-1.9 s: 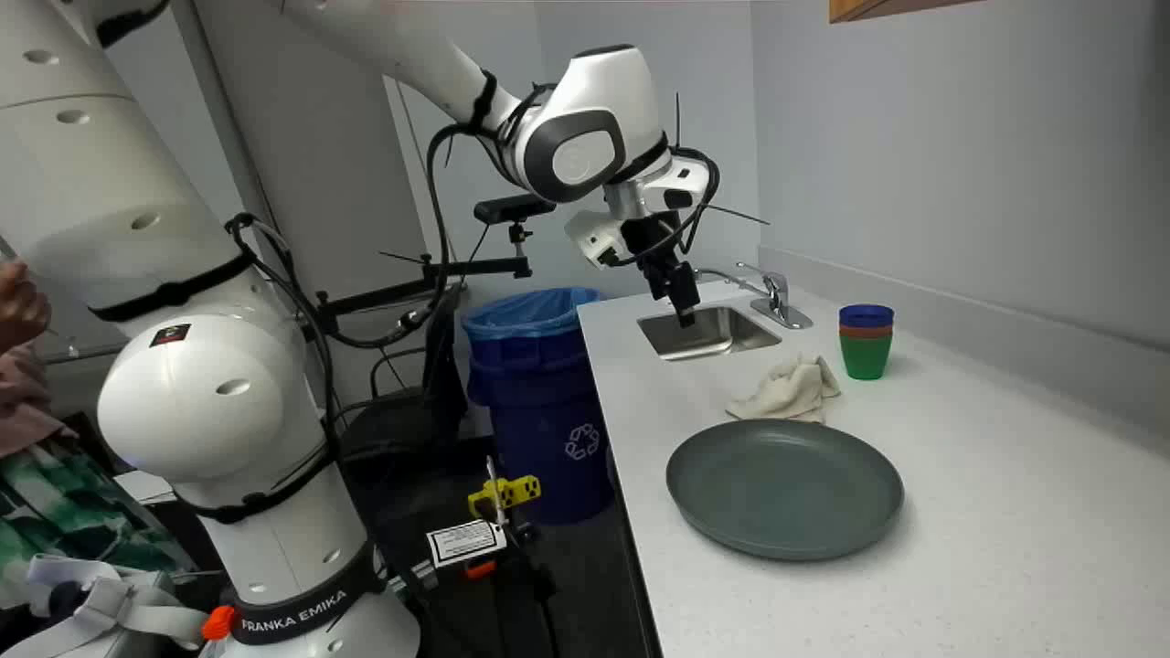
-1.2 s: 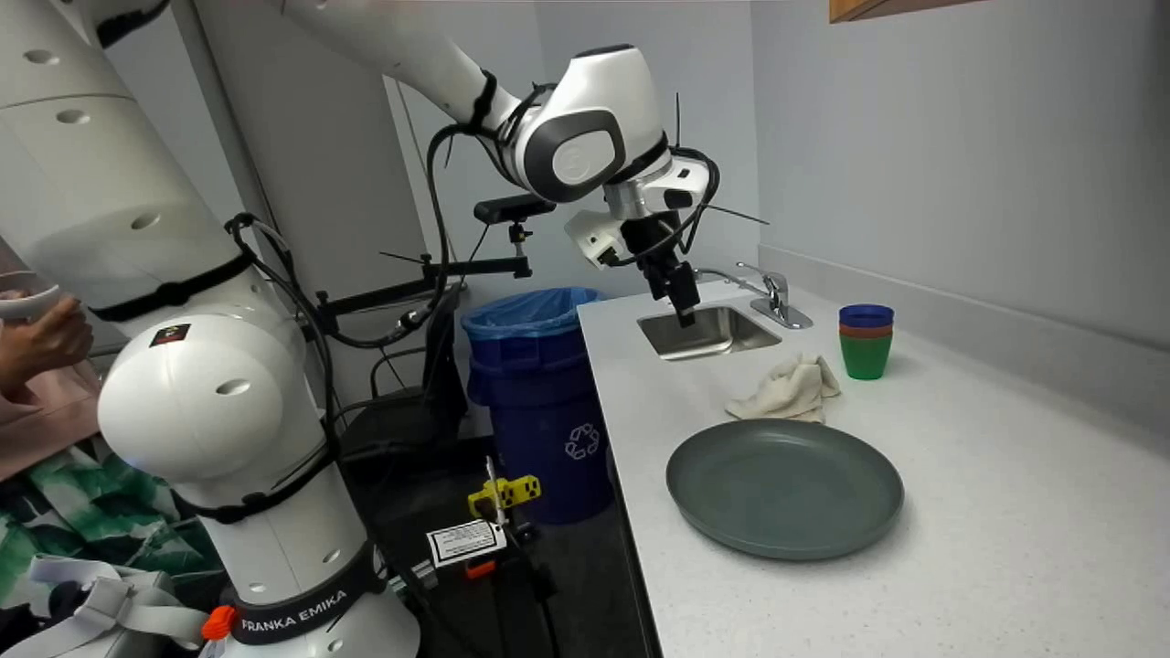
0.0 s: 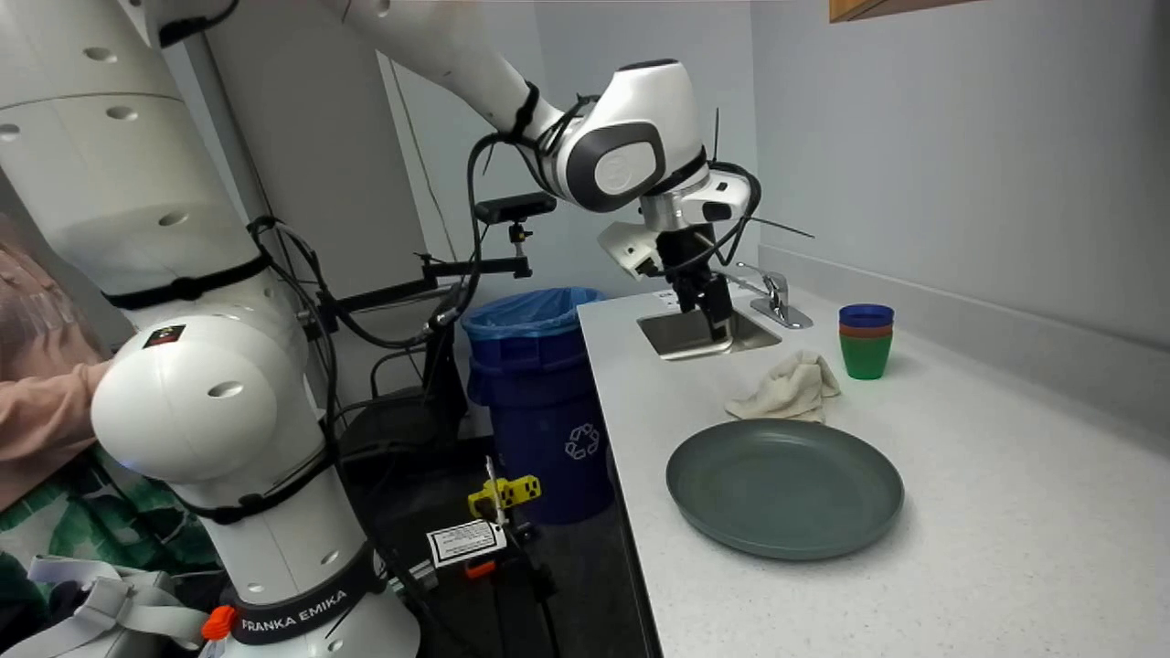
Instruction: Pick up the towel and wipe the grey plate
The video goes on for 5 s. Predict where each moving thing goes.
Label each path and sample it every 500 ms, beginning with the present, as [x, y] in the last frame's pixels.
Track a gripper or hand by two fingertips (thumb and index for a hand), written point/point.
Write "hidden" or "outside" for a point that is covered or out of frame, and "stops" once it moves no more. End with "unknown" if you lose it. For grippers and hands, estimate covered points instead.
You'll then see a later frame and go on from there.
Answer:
off-white towel: [788, 391] [788, 391] [788, 391] [787, 393] [788, 393] [790, 384] [796, 363] [791, 375] [788, 404] [785, 434] [768, 452]
human hand: outside outside outside outside outside [93, 301]/[137, 314] [18, 326]/[67, 344] [40, 384]/[86, 409] outside outside outside
gripper: [718, 337]/[689, 312] [770, 357]/[736, 333] [808, 378]/[770, 355] [814, 404]/[778, 380] [803, 401]/[783, 390] [793, 375]/[789, 374] [803, 336]/[798, 335] [795, 362]/[791, 360] [771, 425]/[768, 423] [798, 444]/[794, 442] [769, 440]/[766, 437]

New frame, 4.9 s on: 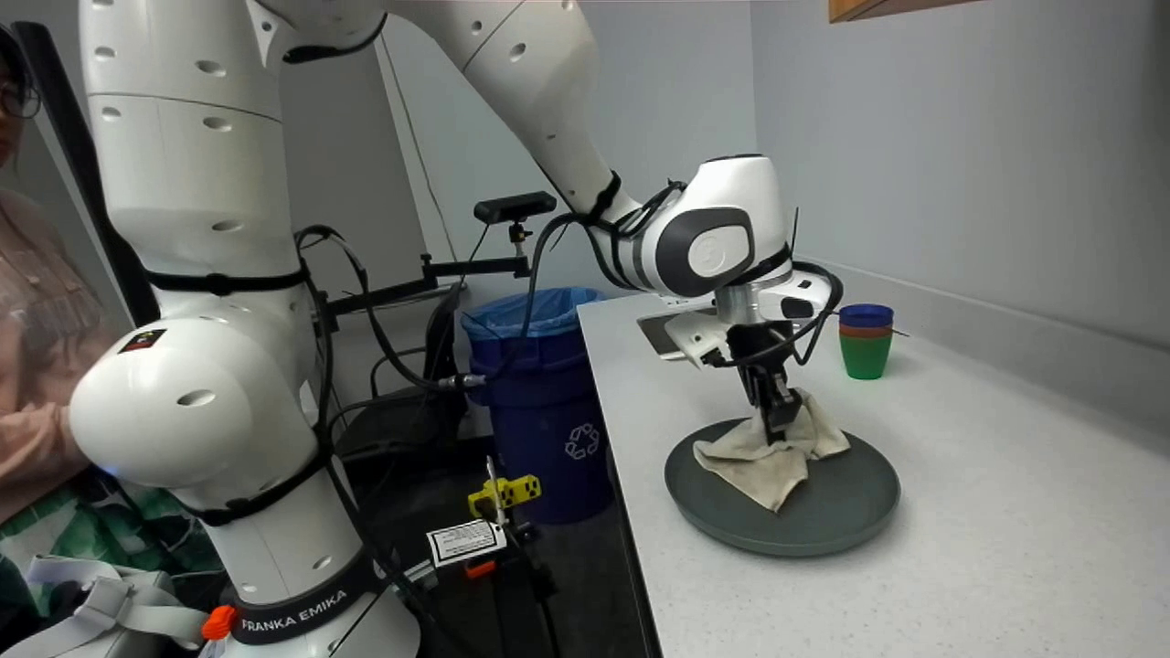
off-white towel: [771, 450] [742, 469] [724, 489] [774, 501] [797, 487] [755, 457] [717, 449] [693, 459] [705, 463] [749, 461] [782, 455]
grey plate: [782, 486] [768, 491] [755, 495] [757, 495] [757, 492] [733, 474] [718, 464] [718, 464] [723, 464] [731, 463] [738, 461]
human hand: outside outside [116, 457]/[145, 481] [132, 464]/[159, 490] outside [110, 373]/[143, 402] [106, 377]/[139, 406] [111, 411]/[143, 439] outside outside outside
gripper: [778, 444]/[775, 441] [726, 440]/[724, 437] [737, 485]/[734, 483] [805, 501]/[802, 499] [828, 483]/[825, 481] [767, 444]/[765, 441] [738, 440]/[736, 438] [700, 455]/[698, 453] [716, 479]/[714, 476] [781, 474]/[778, 472] [807, 440]/[804, 438]

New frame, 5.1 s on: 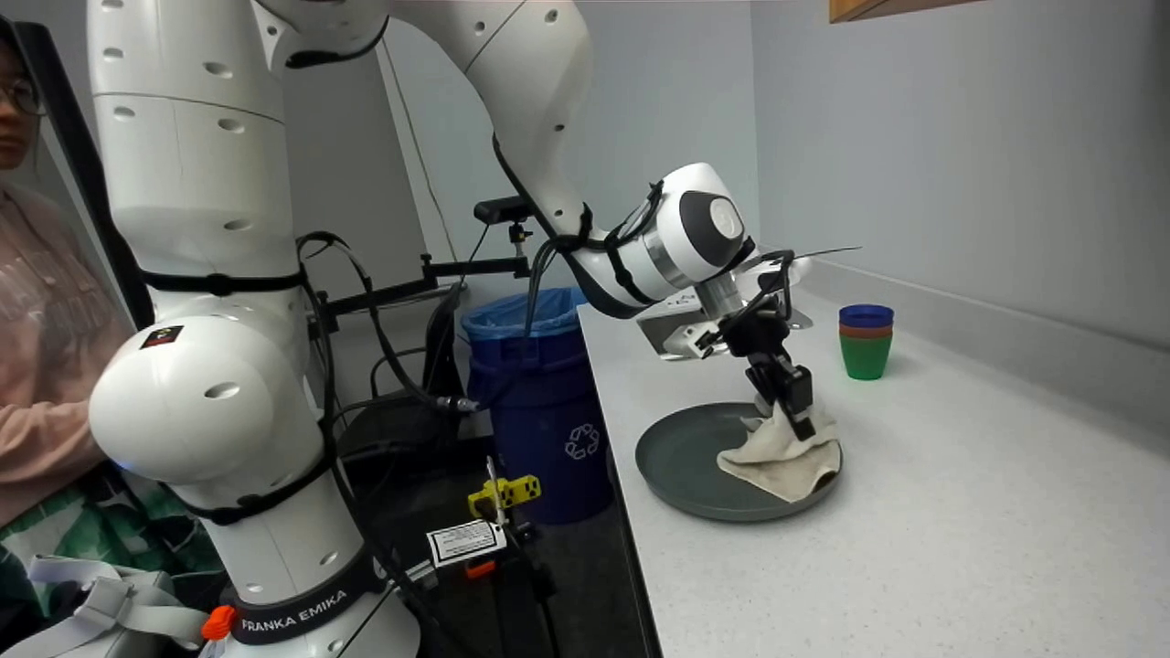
off-white towel: [782, 453] [749, 440] [746, 455] [787, 451] [799, 393] [746, 364] [711, 377] stops
human hand: outside outside outside outside outside outside outside [97, 267]/[141, 285] [41, 256]/[93, 269] [11, 249]/[53, 260] [13, 275]/[46, 289]
gripper: [806, 435]/[803, 434] [763, 426]/[761, 424] [760, 450]/[758, 448] [813, 452]/[810, 451] [818, 363]/[815, 363] [750, 331]/[747, 330] [719, 372]/[708, 365] [757, 359]/[726, 346] [759, 312]/[725, 303] [759, 269]/[723, 267] [755, 258]/[718, 259]

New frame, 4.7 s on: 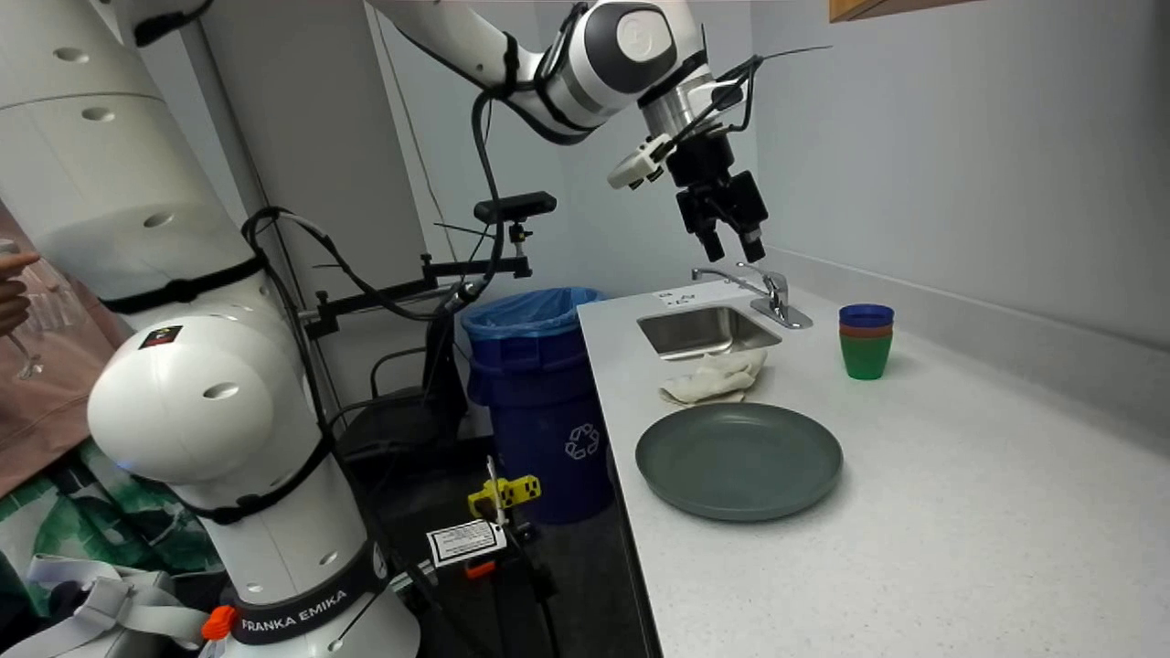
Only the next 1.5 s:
human hand: [4, 247]/[38, 258] [21, 300]/[53, 317] [38, 352]/[68, 377] [51, 395]/[80, 424]

